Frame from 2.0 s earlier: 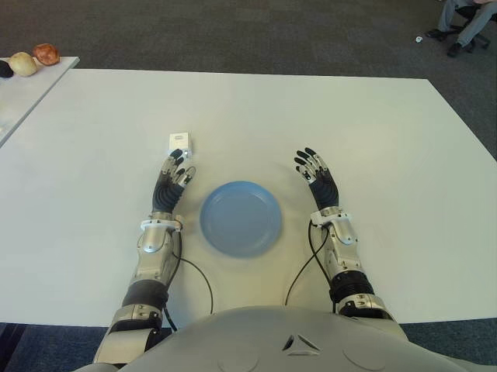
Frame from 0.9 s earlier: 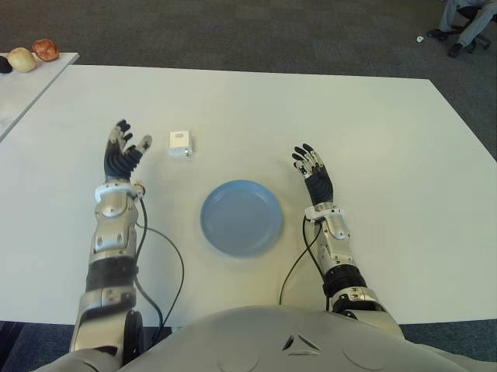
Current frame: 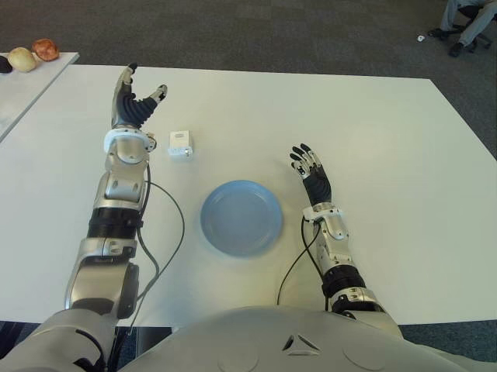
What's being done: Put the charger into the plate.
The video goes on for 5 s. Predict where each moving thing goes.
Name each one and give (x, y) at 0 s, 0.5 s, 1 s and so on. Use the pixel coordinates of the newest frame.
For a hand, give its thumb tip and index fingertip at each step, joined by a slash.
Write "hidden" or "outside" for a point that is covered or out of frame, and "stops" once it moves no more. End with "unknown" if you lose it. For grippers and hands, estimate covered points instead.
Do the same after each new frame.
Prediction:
white charger: (180, 144) (180, 144) (180, 144) (181, 146) (180, 146) (177, 146) (174, 148) (169, 158) (164, 180) (164, 197) (164, 202)
left robot hand: (164, 86)/(135, 65) (197, 102)/(178, 70) (203, 139)/(190, 110) (205, 153)/(193, 126) (205, 158)/(192, 133) (202, 154)/(187, 132) (198, 156)/(184, 135) (190, 169)/(181, 144) (179, 194)/(181, 165) (171, 214)/(182, 180) (164, 222)/(179, 185)

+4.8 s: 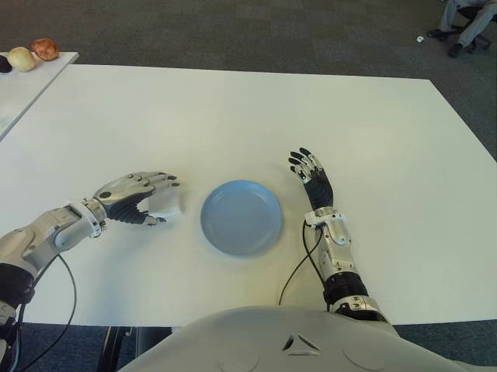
left robot hand: (165, 221)/(179, 184) (163, 223)/(178, 187) (168, 217)/(181, 181) (177, 211)/(184, 172) (184, 206)/(185, 168) (189, 201)/(186, 165) (191, 198)/(185, 164) (181, 203)/(175, 169) (171, 208)/(166, 173) (165, 211)/(159, 175) (162, 214)/(155, 178)

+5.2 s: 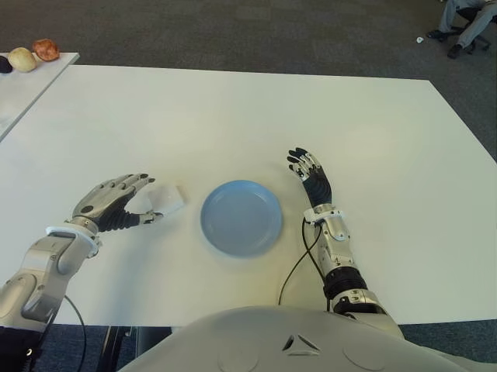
left robot hand: (162, 215)/(155, 180) (172, 212)/(163, 179) (179, 208)/(169, 178) (181, 206)/(171, 178) (181, 205)/(171, 178) (181, 205)/(171, 178) (181, 205)/(171, 178) (180, 207)/(169, 179) (177, 208)/(164, 179) (177, 207)/(161, 181) (178, 204)/(159, 179)

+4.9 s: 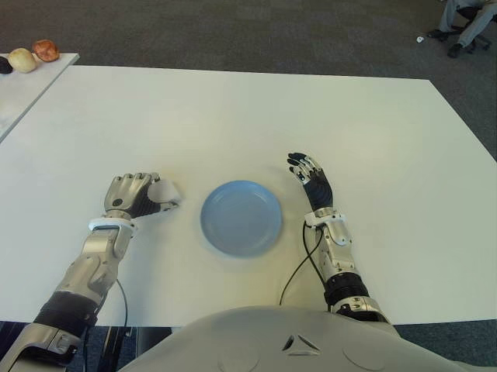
white charger: (164, 192) (163, 192) (166, 147) (178, 121) (203, 120) (227, 139) (240, 183) (241, 195) (240, 201) (233, 208) (238, 227)
left robot hand: (178, 205)/(159, 179) (178, 204)/(160, 179) (185, 164)/(162, 131) (201, 142)/(173, 101) (225, 142)/(200, 100) (247, 160)/(227, 119) (254, 202)/(240, 165) (254, 212)/(242, 178) (253, 219)/(241, 184) (246, 224)/(243, 181) (251, 220)/(249, 169)

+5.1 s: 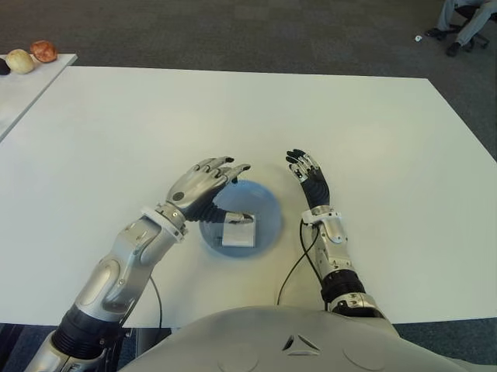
left robot hand: (253, 219)/(250, 167) (249, 193)/(243, 133) (242, 157)/(233, 84) (233, 147)/(220, 77) (218, 155)/(206, 105) (203, 163)/(191, 133) (191, 172)/(181, 155) (186, 183)/(177, 168) (183, 186)/(171, 168) (180, 187)/(166, 168) (178, 183)/(162, 164)

